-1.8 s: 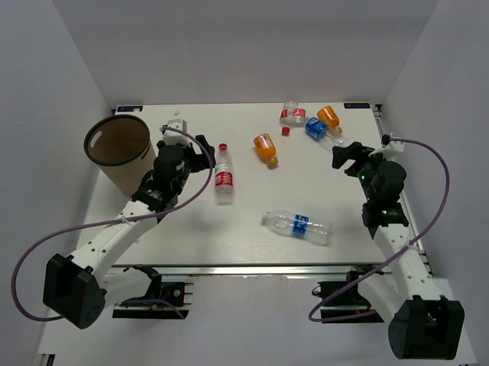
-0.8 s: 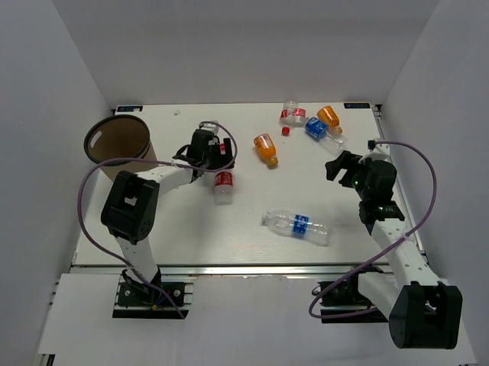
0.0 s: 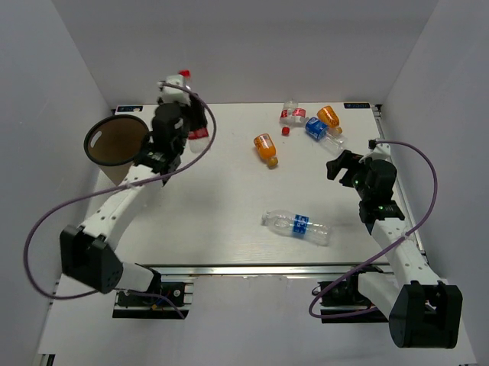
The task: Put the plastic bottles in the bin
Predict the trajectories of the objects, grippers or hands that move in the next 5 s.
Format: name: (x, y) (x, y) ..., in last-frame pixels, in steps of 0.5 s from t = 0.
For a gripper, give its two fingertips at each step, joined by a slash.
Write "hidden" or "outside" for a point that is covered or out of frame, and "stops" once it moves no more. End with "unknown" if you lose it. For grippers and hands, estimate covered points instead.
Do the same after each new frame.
tall clear bottle with red label: (193, 114) (130, 112) (91, 111) hidden hidden hidden hidden hidden hidden hidden hidden
clear bottle with narrow blue label: (297, 226) (297, 226) (297, 226) (297, 227) (297, 225) (290, 208) (274, 181) (262, 165) (217, 126) hidden hidden
robot's left gripper: (184, 108)/(202, 106) (96, 99)/(114, 88) (84, 122)/(105, 106) (102, 112)/(128, 98) (167, 108)/(192, 104) (214, 129)/(234, 131) (248, 148)/(264, 153) (259, 148)/(265, 151) (200, 105)/(210, 104) (88, 86)/(100, 77) (89, 121)/(100, 111)
robot's right gripper: (328, 162)/(350, 167) (324, 164)/(346, 166) (286, 198)/(306, 191) (281, 223)/(297, 209) (289, 234)/(303, 220) (280, 206)/(289, 197) (262, 181)/(271, 173) (257, 178)/(269, 167) (263, 170)/(282, 157) (279, 163)/(299, 156) (286, 166)/(307, 164)

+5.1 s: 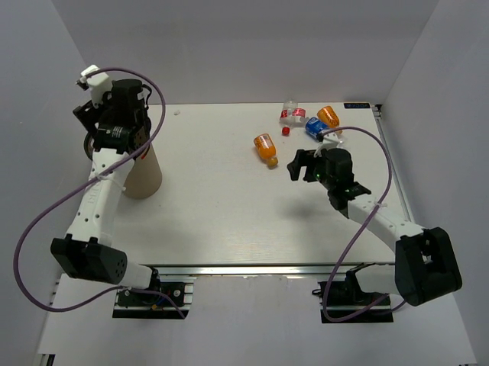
clear bottle with narrow blue label: hidden (110, 147) (110, 147) (110, 147) (110, 147) (110, 147) (110, 147) hidden hidden hidden (133, 153)
small orange bottle: (266, 149) (266, 149) (266, 149) (266, 149) (263, 152) (197, 107) hidden hidden hidden hidden hidden
robot's left gripper: (87, 126)/(109, 109) (132, 74)/(162, 61) (230, 131)/(253, 129) (251, 139)/(272, 135) (259, 147)/(273, 145) (213, 98)/(231, 95) (81, 105)/(99, 89) (91, 137)/(109, 118) (96, 131)/(117, 111) (146, 117)/(169, 108) (172, 122)/(193, 115)
robot's right gripper: (288, 165)/(310, 163) (317, 159)/(339, 162) (329, 167)/(350, 173) (331, 171)/(353, 178) (333, 170)/(354, 177) (330, 169)/(351, 175) (329, 170)/(350, 176) (324, 145)/(345, 147) (326, 128)/(346, 127) (320, 134)/(338, 131) (322, 150)/(335, 147)

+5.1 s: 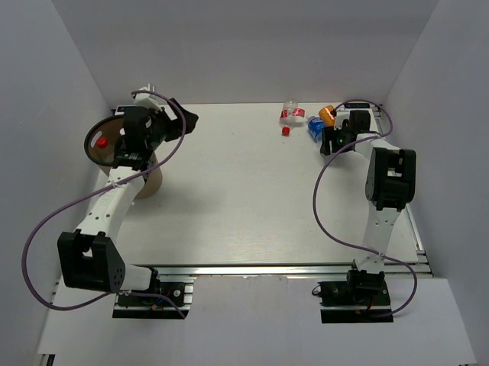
clear bottle with wide blue label: (322, 135) (306, 143) (283, 147) (276, 150) (217, 120) hidden hidden hidden hidden (109, 153) (109, 153)
small orange bottle: (330, 118) (327, 121) (324, 124) (319, 129) (316, 134) (316, 135) (318, 131) (321, 126) stops
robot's left gripper: (177, 123)/(197, 116) (228, 132)/(246, 128) (262, 128)/(275, 124) (262, 128)/(269, 126) (153, 85)/(166, 79) (82, 104)/(95, 94) (87, 123)/(100, 114) (100, 142)/(120, 127) (104, 128)/(129, 112) (130, 116)/(155, 105) (139, 115)/(163, 106)
robot's right gripper: (321, 151)/(335, 148) (311, 149)/(323, 143) (286, 169)/(295, 159) (282, 169)/(296, 157) (297, 159)/(315, 153) (300, 161)/(319, 157) (299, 164)/(318, 161) (301, 162)/(320, 159) (302, 128)/(323, 125) (276, 116)/(295, 120) (281, 119)/(296, 125)

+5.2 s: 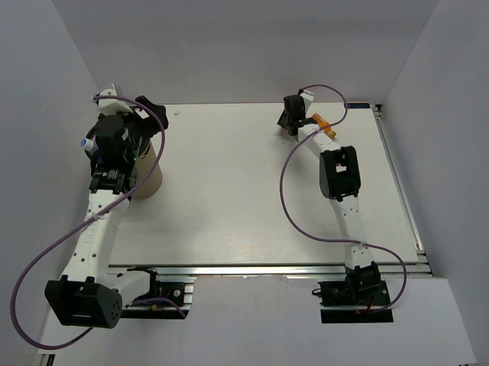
short clear bottle with red label: hidden (271, 123) (260, 128) (246, 138) (238, 140) (192, 119) (147, 101) hidden hidden (133, 138) hidden
small orange bottle: (323, 126) (322, 129) (318, 132) (314, 132) (315, 130) (318, 128) (321, 127) (322, 126) (321, 129) (320, 130) (316, 129)
robot's left gripper: (138, 116)/(162, 106) (139, 117)/(163, 108) (208, 132)/(228, 128) (226, 131)/(245, 127) (231, 128)/(244, 125) (178, 106)/(193, 98) (86, 100)/(106, 86) (101, 128)/(119, 116) (117, 137)/(141, 122) (114, 129)/(140, 114) (131, 126)/(156, 114)
robot's right gripper: (284, 120)/(291, 124) (280, 126)/(287, 128) (263, 144)/(268, 142) (253, 159)/(256, 154) (249, 165)/(256, 154) (253, 172)/(261, 160) (261, 170)/(273, 158) (265, 167)/(279, 157) (294, 136)/(311, 130) (311, 119)/(327, 115) (306, 131)/(320, 125)

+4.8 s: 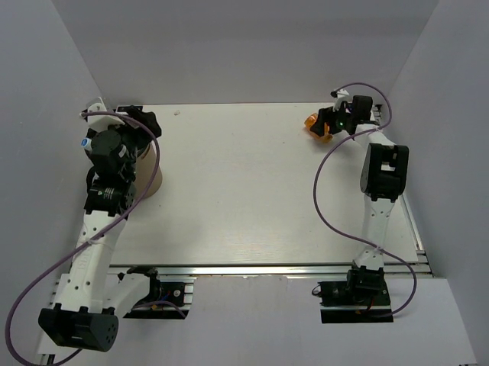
clear bottle with wide blue label: (109, 153) (109, 153) (109, 153) (109, 153) (109, 153) (109, 153) (109, 153) (108, 153) (99, 154) stops
short clear bottle with red label: hidden hidden hidden (134, 137) (134, 137) (134, 137) (134, 137) (134, 137) (128, 134) (122, 133) (122, 133)
small orange bottle: (318, 127) (313, 131) (288, 139) (249, 146) (245, 145) (243, 140) (153, 116) hidden hidden (120, 143) (119, 143)
brown bin with black rim: (124, 156) (124, 156) (124, 156) (124, 156) (124, 156) (124, 156) (124, 156) (124, 156) (116, 154) stops
robot's left gripper: (126, 125)/(152, 113) (144, 127)/(167, 117) (194, 132)/(214, 128) (230, 140)/(247, 138) (232, 140)/(250, 140) (236, 138)/(247, 138) (129, 101)/(144, 92) (88, 128)/(102, 114) (109, 152)/(122, 140) (106, 149)/(127, 130) (93, 101)/(116, 80)
robot's right gripper: (310, 129)/(325, 124) (304, 136)/(316, 132) (290, 146)/(298, 140) (240, 161)/(243, 147) (238, 154)/(242, 140) (237, 157)/(242, 138) (250, 163)/(259, 147) (254, 164)/(265, 150) (258, 168)/(269, 156) (258, 168)/(269, 156) (281, 143)/(298, 138)

